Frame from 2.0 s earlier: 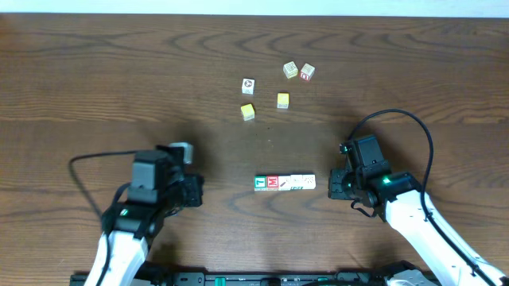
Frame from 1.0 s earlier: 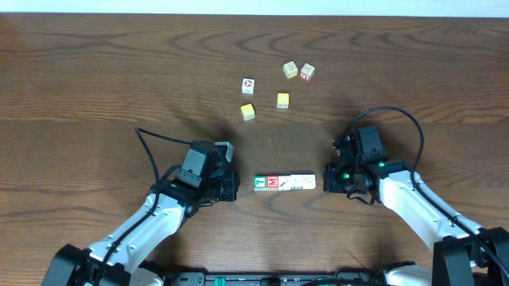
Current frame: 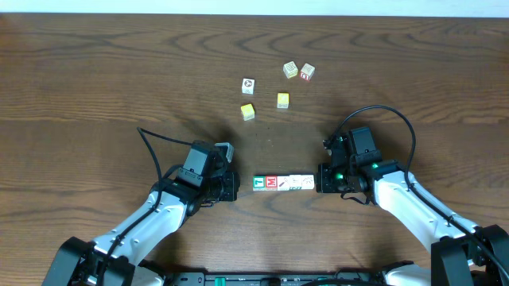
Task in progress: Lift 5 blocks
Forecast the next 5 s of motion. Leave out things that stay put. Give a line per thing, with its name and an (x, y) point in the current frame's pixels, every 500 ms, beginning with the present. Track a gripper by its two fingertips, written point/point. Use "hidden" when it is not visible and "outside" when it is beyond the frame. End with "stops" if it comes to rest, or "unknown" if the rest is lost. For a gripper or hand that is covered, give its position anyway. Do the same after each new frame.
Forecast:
robot's left gripper: (237, 183)/(238, 183) (237, 183)/(238, 183) (237, 183)/(238, 183) (237, 183)/(238, 183) (238, 183)/(239, 183) (238, 182)/(239, 182) (240, 184)/(241, 184) (247, 184)/(248, 184) stops

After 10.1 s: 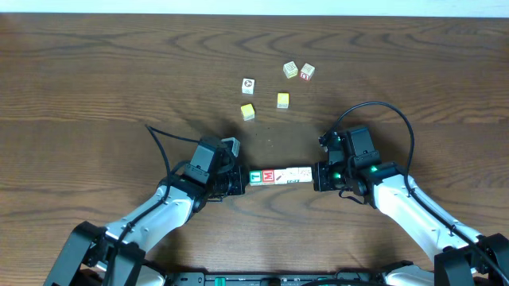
white block with green side: (293, 176) (294, 176) (295, 176) (295, 174) (295, 172) (295, 172) (296, 172) (296, 172) (297, 169) (297, 167) (297, 165)
white picture block: (305, 175) (307, 176) (308, 176) (307, 173) (307, 171) (307, 170) (308, 171) (309, 171) (310, 168) stops
robot's right gripper: (311, 175)/(311, 175) (312, 178)/(312, 178) (313, 177)/(313, 177) (313, 175)/(313, 175) (313, 170)/(313, 170) (314, 171)/(314, 171) (315, 173)/(315, 173) (314, 171)/(314, 171) (316, 169)/(316, 169) (316, 166)/(316, 166) (316, 164)/(316, 164)

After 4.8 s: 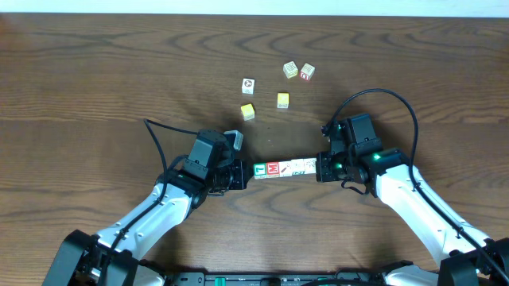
green letter block: (260, 171) (259, 170) (260, 169) (259, 168) (260, 165) (262, 162) (261, 160) (262, 160) (262, 158) stops
red M block: (273, 169) (272, 168) (273, 167) (273, 166) (274, 164) (274, 162) (274, 159) (274, 159) (275, 158) (275, 156) (275, 154)
white hammer picture block: (285, 168) (285, 166) (285, 165) (285, 164) (286, 163) (287, 162) (287, 159) (287, 159) (288, 158) (288, 156) (288, 154)
white block with green side: (297, 167) (297, 163) (297, 163) (298, 162) (299, 162) (300, 161) (300, 159) (300, 157) (300, 158) (301, 154) (301, 153)
white picture block: (310, 166) (309, 161) (310, 161) (310, 161) (311, 161) (312, 160) (312, 158) (312, 157) (313, 158) (313, 153) (313, 153)
robot's left gripper: (253, 172)/(254, 171) (253, 171)/(254, 171) (253, 170)/(254, 170) (253, 168)/(254, 168) (254, 166)/(254, 166) (255, 160)/(256, 160) (254, 160)/(255, 160) (255, 160)/(256, 160) (255, 159)/(256, 159) (255, 157)/(256, 157) (256, 155)/(257, 155)
robot's right gripper: (316, 166)/(316, 166) (316, 161)/(316, 161) (316, 161)/(316, 161) (316, 158)/(316, 158) (317, 162)/(317, 162) (319, 162)/(319, 162) (318, 158)/(318, 158) (319, 158)/(319, 158) (319, 158)/(319, 158) (319, 154)/(319, 154) (320, 154)/(320, 154)

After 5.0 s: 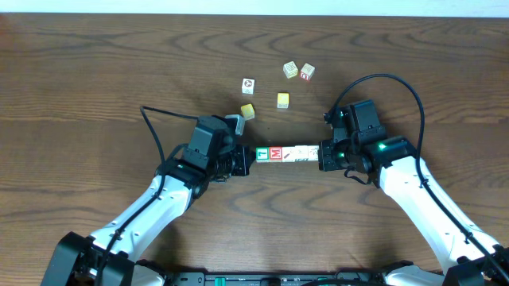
green letter block: (262, 155) (262, 155) (262, 154) (263, 151) (263, 150) (262, 147) (262, 145) (262, 144) stops
red M block: (275, 154) (275, 154) (275, 153) (276, 150) (276, 149) (276, 147) (276, 145) (275, 144) stops
white hammer picture block: (288, 154) (288, 153) (288, 153) (289, 150) (289, 149) (289, 147) (289, 145) (289, 144) (289, 143) stops
white block with green side: (301, 153) (301, 153) (301, 152) (302, 149) (302, 149) (302, 146) (302, 144) (301, 144) stops
white picture block: (313, 153) (313, 152) (313, 151) (315, 149) (314, 148) (315, 146) (315, 144) (314, 144) stops
robot's left gripper: (256, 155)/(257, 155) (256, 154)/(257, 154) (255, 154)/(256, 154) (256, 150)/(257, 150) (256, 150)/(257, 150) (255, 149)/(256, 149) (256, 145)/(257, 145) (255, 145)/(256, 145) (255, 139)/(256, 139) stops
robot's right gripper: (320, 154)/(320, 154) (320, 154)/(320, 154) (320, 152)/(320, 152) (321, 149)/(321, 149) (321, 149)/(321, 149) (320, 146)/(320, 146) (321, 146)/(321, 146) (321, 145)/(321, 145) (321, 145)/(321, 145) (321, 145)/(321, 145) (321, 141)/(321, 141)

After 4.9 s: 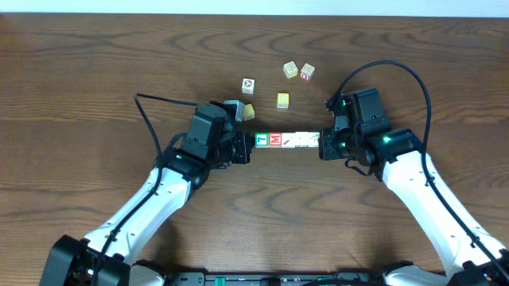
green letter block: (262, 140) (262, 141) (262, 141) (263, 142) (263, 143) (263, 146) (263, 149) (262, 150) (261, 152) (261, 153) (261, 156)
red M block: (275, 140) (275, 141) (275, 141) (276, 142) (277, 143) (276, 145) (276, 148) (275, 149) (274, 151) (274, 153) (274, 155)
white hammer picture block: (288, 140) (288, 141) (288, 141) (289, 142) (289, 143) (289, 145) (289, 147) (288, 149) (287, 150) (286, 152) (285, 154)
white block with green side: (301, 140) (301, 140) (301, 140) (302, 141) (303, 142) (302, 144) (302, 146) (301, 147) (299, 149) (299, 151) (298, 153)
white picture block: (313, 140) (313, 140) (313, 140) (315, 141) (316, 142) (315, 143) (314, 146) (313, 147) (312, 148) stops
robot's left gripper: (255, 140)/(256, 140) (255, 140)/(256, 140) (255, 140)/(256, 140) (256, 141)/(257, 141) (256, 144)/(257, 144) (255, 147)/(256, 147) (255, 148)/(256, 149) (255, 149)/(256, 149) (254, 152)/(255, 152) stops
robot's right gripper: (321, 141)/(321, 141) (321, 141)/(321, 141) (321, 141)/(321, 141) (322, 143)/(322, 143) (322, 143)/(322, 143) (322, 144)/(322, 144) (321, 146)/(321, 146) (321, 146)/(321, 146) (319, 147)/(319, 147) (318, 151)/(318, 151) (317, 150)/(317, 150)

